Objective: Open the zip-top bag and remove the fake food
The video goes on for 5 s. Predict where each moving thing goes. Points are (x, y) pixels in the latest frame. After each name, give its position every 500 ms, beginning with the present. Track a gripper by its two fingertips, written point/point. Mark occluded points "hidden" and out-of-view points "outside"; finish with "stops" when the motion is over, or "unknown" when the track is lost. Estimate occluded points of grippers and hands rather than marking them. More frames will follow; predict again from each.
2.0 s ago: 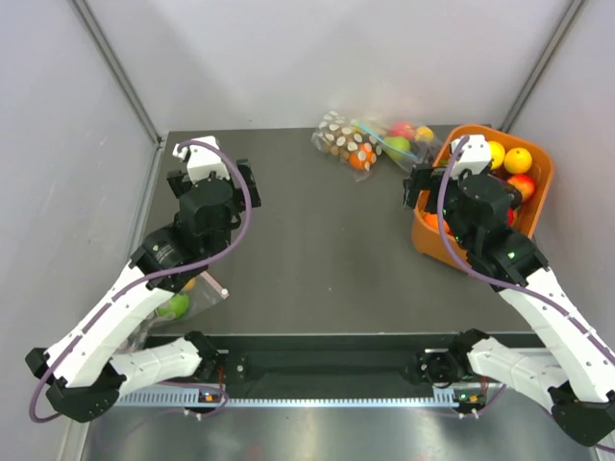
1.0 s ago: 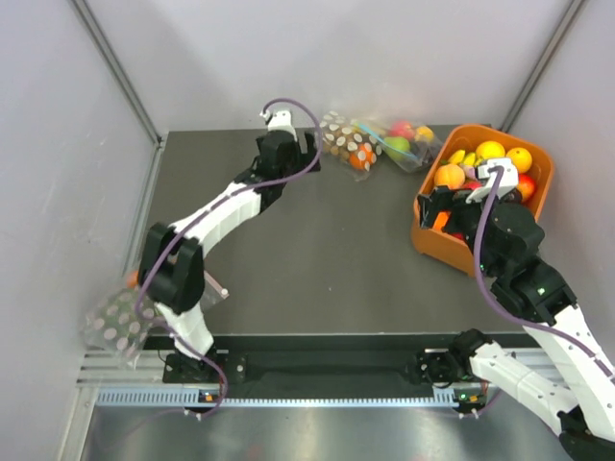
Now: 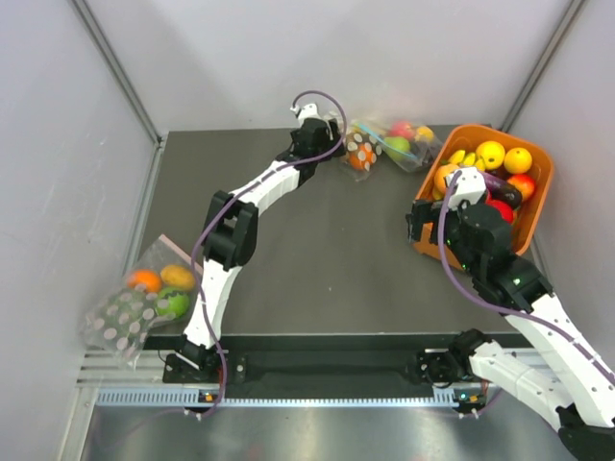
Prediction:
polka-dot zip-top bag: (348, 144) (346, 146) (333, 169) (318, 213) (310, 252) (299, 261) (295, 257) (296, 255) (294, 255) (295, 255) (297, 243)
yellow toy banana: (365, 131) (353, 132) (335, 153) (321, 194) (320, 230) (312, 241) (309, 243) (314, 245) (314, 245) (314, 245) (321, 246)
toy orange: (361, 157) (359, 159) (345, 182) (328, 226) (324, 266) (308, 281) (296, 282) (293, 281) (292, 280) (290, 280) (283, 264)
robot's left gripper: (315, 151)/(339, 144) (328, 149)/(328, 149) (313, 180)/(313, 180) (299, 217)/(299, 217) (292, 254)/(292, 254) (264, 260)/(264, 260) (252, 261)/(252, 261) (251, 252)/(251, 252) (250, 251)/(250, 251) (250, 252)/(250, 252) (266, 211)/(266, 211)
robot's right gripper: (408, 213)/(447, 207) (404, 215)/(443, 207) (401, 216)/(439, 208) (378, 225)/(411, 211) (333, 243)/(350, 222) (315, 253)/(334, 233) (325, 245)/(348, 232) (337, 262)/(355, 253) (340, 264)/(355, 255) (345, 263)/(348, 261) (338, 276)/(340, 276)

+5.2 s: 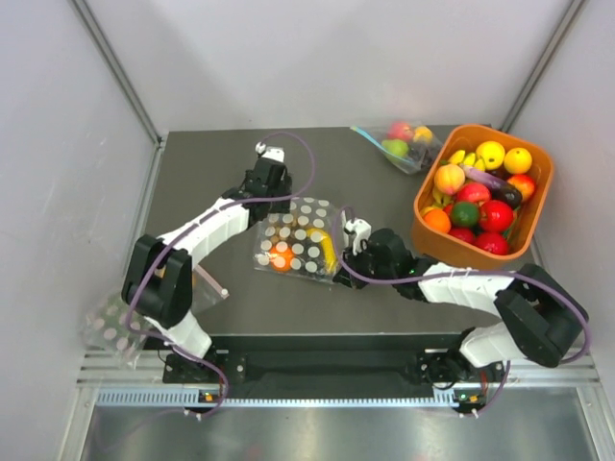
polka-dot zip-top bag: (298, 239) (295, 231) (293, 223) (295, 225) (303, 236) (318, 260) (318, 267) (317, 268) (320, 271) (320, 278) (319, 283)
yellow toy banana: (324, 247) (318, 238) (311, 230) (311, 231) (321, 237) (342, 246) (348, 264) (348, 273) (350, 269) stops
toy orange: (281, 257) hidden hidden (272, 252) hidden (302, 279) (299, 276) (295, 274) (299, 281) (303, 292) (305, 300)
dark toy grapes: (306, 255) hidden hidden hidden hidden (332, 268) (324, 273) (321, 278) (325, 279) (327, 281) (328, 286)
robot's left gripper: (259, 200)/(282, 202) (279, 208)/(306, 228) (300, 238)/(321, 260) (306, 245)/(312, 250) (306, 251)/(306, 251) (315, 236)/(315, 236) (317, 241)/(317, 241) (319, 245)/(319, 245) (322, 246)/(322, 246) (322, 252)/(322, 252) (322, 258)/(322, 258)
robot's right gripper: (334, 278)/(335, 277) (327, 253)/(328, 253) (321, 244)/(323, 244) (321, 244)/(323, 243) (345, 228)/(366, 215) (347, 257)/(367, 233) (344, 261)/(362, 234) (325, 276)/(340, 250) (331, 261)/(345, 246) (331, 257)/(340, 246) (336, 248)/(337, 246)

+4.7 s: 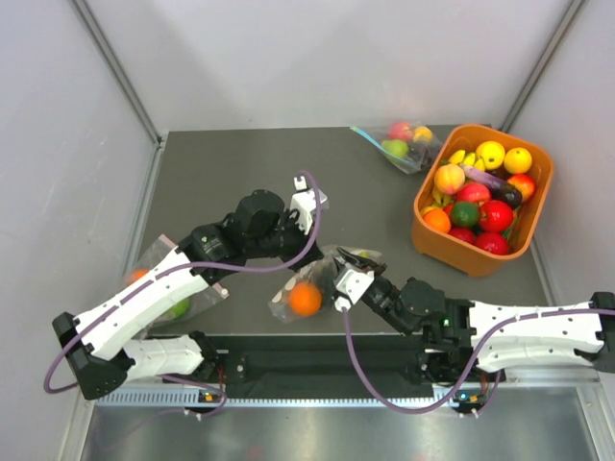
yellow toy banana: (356, 264) (352, 268) (347, 275) (350, 275) (353, 278) (348, 275) (347, 278) stops
dark toy grapes: (328, 283) (329, 288) (330, 289) (330, 286) (331, 287) (329, 289) (327, 293) stops
robot's left gripper: (322, 255)/(322, 255) (313, 248)/(325, 267) (317, 230)/(330, 256) (327, 241)/(335, 263) (332, 254)/(332, 254) (326, 256)/(326, 256) (326, 259)/(326, 259) (322, 260)/(322, 260) (324, 266)/(324, 266) (324, 267)/(324, 267) (321, 261)/(321, 261)
robot's right gripper: (334, 252)/(337, 247) (336, 250)/(337, 248) (332, 244)/(332, 242) (330, 242)/(331, 240) (336, 251)/(337, 249) (333, 255)/(333, 254) (332, 256)/(333, 254) (341, 267)/(347, 250) (334, 257)/(338, 246) stops

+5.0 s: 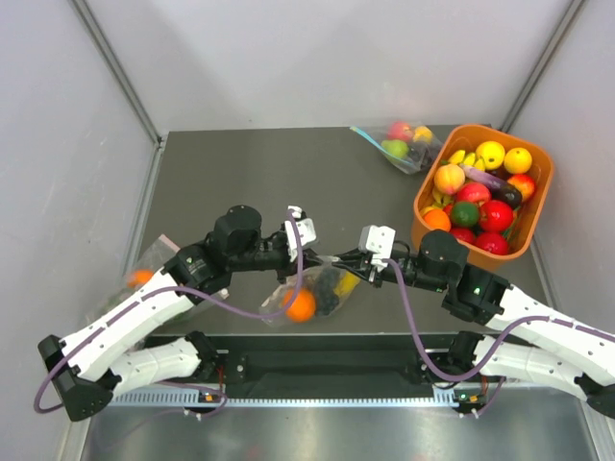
polka-dot zip-top bag: (311, 289) (309, 284) (309, 265) (306, 241) (302, 232) (300, 231) (305, 236) (306, 244) stops
yellow toy banana: (348, 282) (347, 283) (337, 283) (329, 266) (319, 256) (323, 249) (333, 227) (337, 240) (337, 243) stops
toy orange: (299, 304) (294, 299) (282, 272) (285, 244) (282, 233) (271, 238) (287, 258) (286, 264) stops
dark toy grapes: (325, 293) (322, 291) (310, 278) (307, 256) (300, 246) (301, 241) (310, 245) (311, 253) stops
robot's left gripper: (321, 260)/(321, 260) (315, 255)/(315, 255) (300, 236)/(300, 236) (289, 204)/(289, 204) (280, 192)/(280, 192) (287, 205)/(287, 205) (297, 212)/(297, 212) (302, 222)/(302, 222) stops
robot's right gripper: (333, 258)/(334, 257) (335, 257)/(336, 256) (341, 256)/(341, 255) (346, 260)/(347, 259) (347, 267)/(348, 266) (339, 262)/(358, 242) (344, 217)/(365, 201) (348, 208)/(368, 192) (344, 221)/(362, 203) (349, 216)/(367, 198) (342, 218)/(359, 199)

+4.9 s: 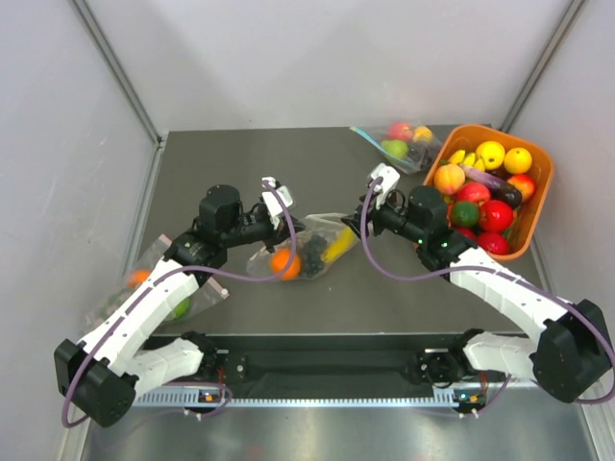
polka-dot zip-top bag: (305, 247) (305, 249) (309, 250) (324, 239) (334, 238) (337, 238) (338, 238) (335, 243) (333, 248) (331, 253) (329, 256)
yellow toy banana: (338, 246) (339, 252) (338, 257) (337, 264) (342, 265) (343, 265) (344, 267) (344, 268) (341, 271) (338, 274) (334, 279)
toy orange: (285, 263) (283, 260) (283, 258) (302, 235) (320, 232) stops
dark toy grapes: (311, 255) (311, 256) (311, 258) (327, 249) (335, 248) (336, 248) (337, 249) (336, 252) hidden hidden hidden
robot's left gripper: (304, 226)/(304, 226) (303, 225)/(303, 225) (304, 228)/(304, 228) (288, 194)/(298, 203) (279, 192)/(297, 202) (282, 235)/(304, 237) (308, 246)/(317, 247) (316, 251)/(316, 251) (312, 252)/(312, 252) (309, 255)/(309, 255) (304, 269)/(304, 269)
robot's right gripper: (343, 217)/(359, 199) (341, 226)/(354, 206) (335, 227)/(337, 222) (335, 219)/(335, 219) (339, 212)/(339, 212) (336, 213)/(336, 213) (337, 212)/(337, 212) (337, 231)/(354, 216) (310, 273)/(316, 247) (308, 269)/(317, 247) (317, 274)/(325, 252)

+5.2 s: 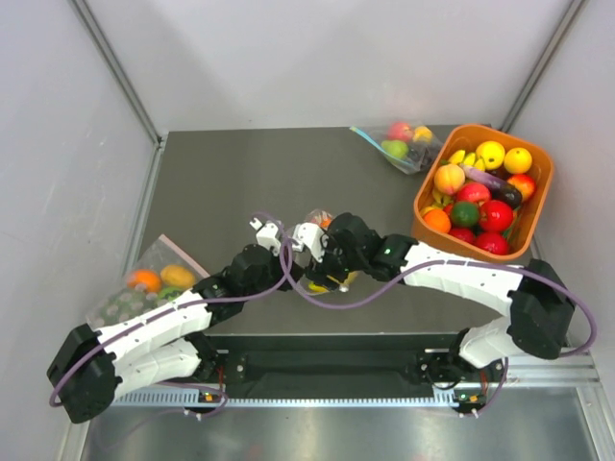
polka-dot zip-top bag: (329, 254) (330, 253) (332, 253) (337, 256) (340, 256) (345, 254) (350, 255) (353, 255) stops
yellow toy banana: (332, 283) (331, 284) hidden hidden (325, 271) (327, 264) (332, 262) (341, 253) (360, 225) (412, 202) (466, 192)
toy orange: (325, 227) (325, 224) (328, 224) (339, 231) (344, 232) (345, 230) (348, 230) stops
robot's left gripper: (303, 270)/(303, 270) (303, 273)/(303, 273) (299, 274)/(299, 274) (302, 276)/(302, 276) (308, 273)/(308, 273) (310, 273)/(310, 273) (317, 264)/(317, 264) stops
robot's right gripper: (315, 283)/(322, 259) (312, 291)/(317, 268) (310, 286)/(312, 276) (319, 278)/(322, 268) (312, 269)/(317, 261) (321, 246)/(327, 240) (323, 247)/(328, 243) (336, 235)/(340, 232) (348, 220)/(350, 216) (413, 163)/(421, 161) (469, 154)/(478, 155)

